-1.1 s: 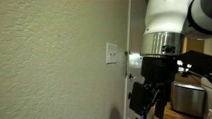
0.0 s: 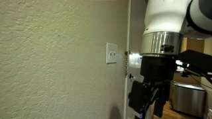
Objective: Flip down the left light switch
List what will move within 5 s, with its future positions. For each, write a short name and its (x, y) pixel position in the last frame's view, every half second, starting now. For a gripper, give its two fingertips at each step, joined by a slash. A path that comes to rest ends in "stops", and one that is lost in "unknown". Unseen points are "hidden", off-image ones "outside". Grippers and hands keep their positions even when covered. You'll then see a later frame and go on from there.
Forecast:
gripper: (156, 116)/outside (149, 104)/(133, 110) (144, 93)/(132, 98) (143, 83)/(136, 89) (143, 81)/(136, 86) (142, 80)/(135, 84) (135, 73)/(127, 76) (127, 67)/(122, 68) (123, 59)/(120, 59) (120, 52)/(116, 52) (115, 49)/(114, 49)

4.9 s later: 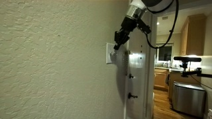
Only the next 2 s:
gripper: (116, 50)/(115, 49) (114, 50)/(112, 49) (113, 53)/(112, 53) (113, 58)/(113, 58) (116, 63)/(114, 63)

